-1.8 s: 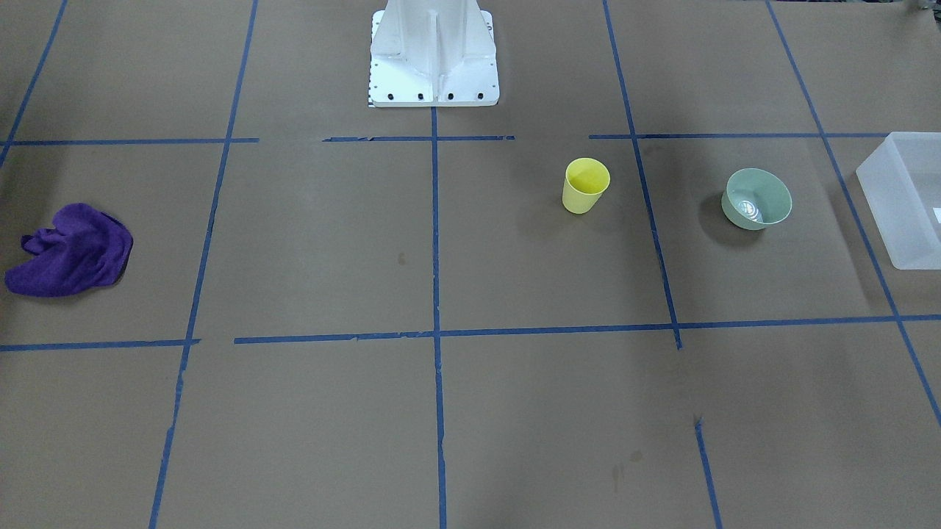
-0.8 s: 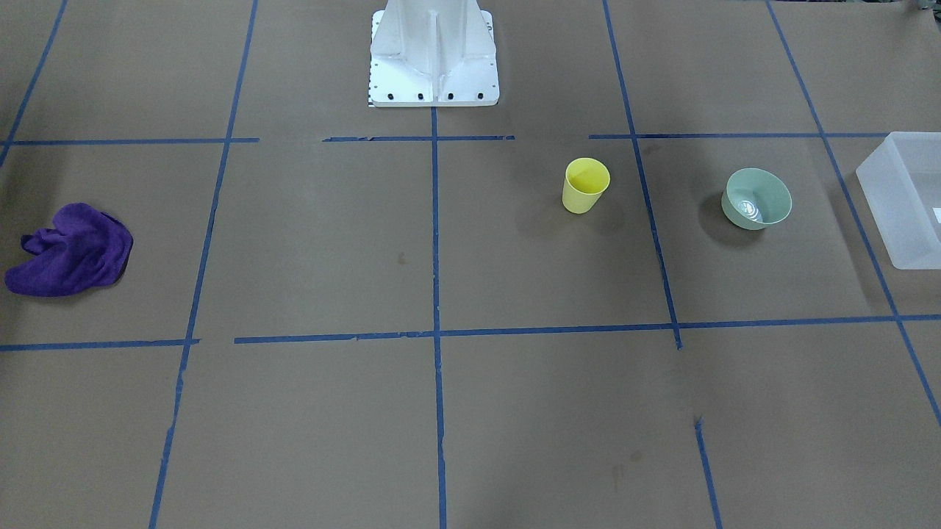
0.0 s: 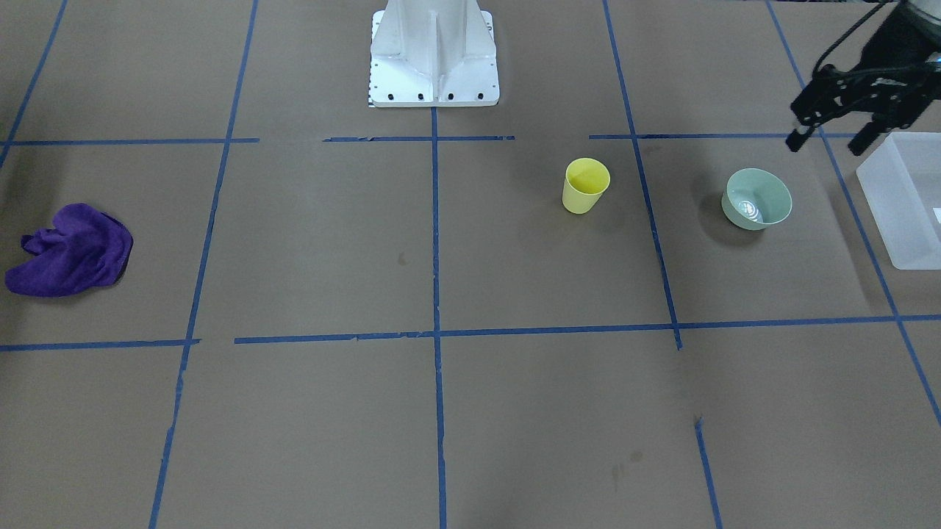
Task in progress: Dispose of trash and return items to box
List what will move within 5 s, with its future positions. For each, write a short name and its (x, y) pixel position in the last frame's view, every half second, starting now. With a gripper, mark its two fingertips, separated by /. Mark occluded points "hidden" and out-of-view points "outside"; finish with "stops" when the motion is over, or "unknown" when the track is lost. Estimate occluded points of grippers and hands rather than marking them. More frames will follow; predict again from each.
yellow cup: (585, 185) (585, 185) (585, 185) (585, 185) (585, 185) (585, 185) (585, 185) (633, 190) (702, 198) hidden hidden
robot's left gripper: (848, 153)/(790, 150) (696, 150)/(646, 149) (641, 164)/(593, 164) (638, 173)/(590, 175) (635, 176)/(588, 179) (627, 174)/(581, 176) (617, 178)/(588, 180) (607, 180)/(606, 180) (683, 194)/(681, 194) (850, 202)/(848, 202) outside
robot's right gripper: outside outside outside outside outside outside outside outside outside outside (37, 234)/outside

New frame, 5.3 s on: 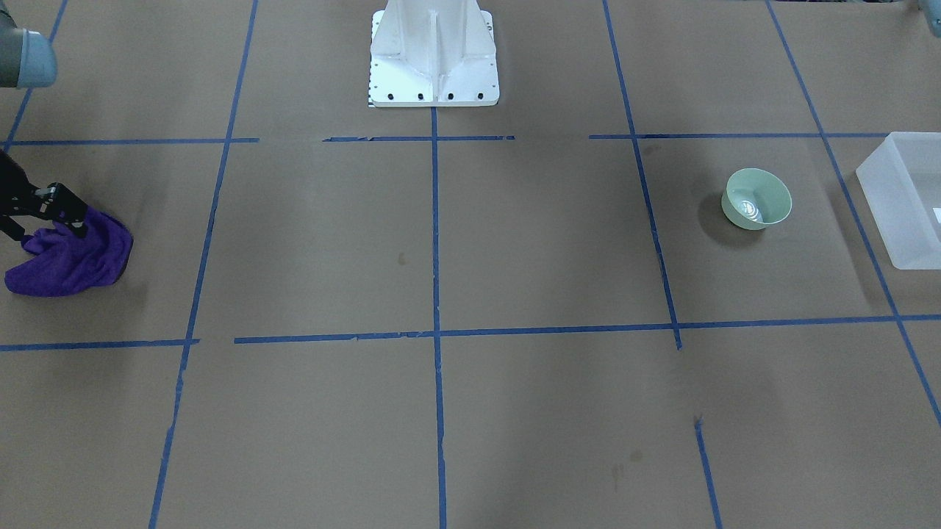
purple cloth: (72, 253) (72, 254) (70, 254) (45, 255) (20, 255) (6, 262) (2, 269) hidden hidden hidden hidden
robot's left gripper: outside outside outside outside outside outside outside outside outside outside outside/(919, 203)
robot's right gripper: (83, 234)/(25, 237) (91, 237)/(37, 240) (74, 241)/(55, 243) (16, 237)/(14, 237) outside outside outside outside outside outside outside

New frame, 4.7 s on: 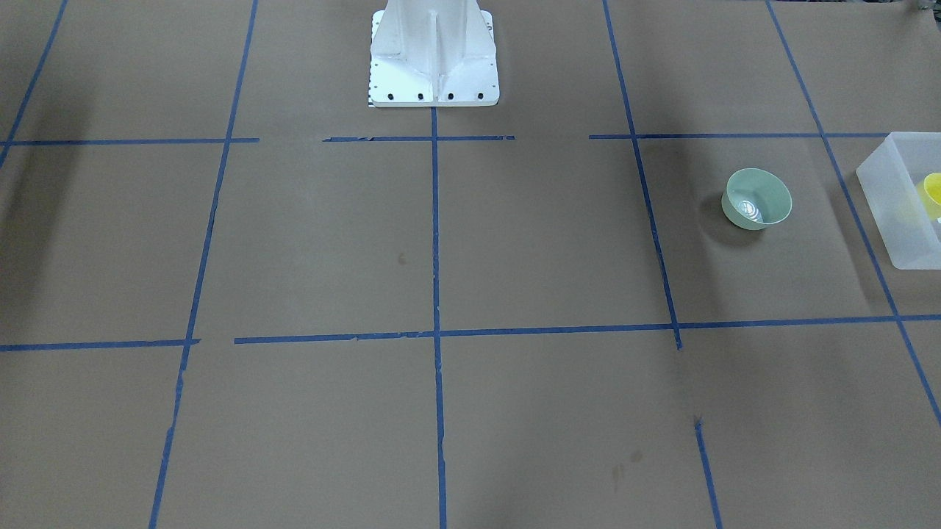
pale green bowl: (756, 198) (756, 198) (756, 198) (756, 198) (756, 198) (756, 198) (753, 198) (760, 198) (815, 193) (869, 188) (901, 185)
robot's left gripper: outside (939, 212)/(885, 204) (851, 204)/(806, 197) (843, 203)/(799, 197) (835, 204)/(791, 198) (813, 203)/(773, 197) (795, 200)/(761, 194) (781, 200)/(770, 199) (776, 181)/(775, 181) (847, 181)/(847, 180) outside

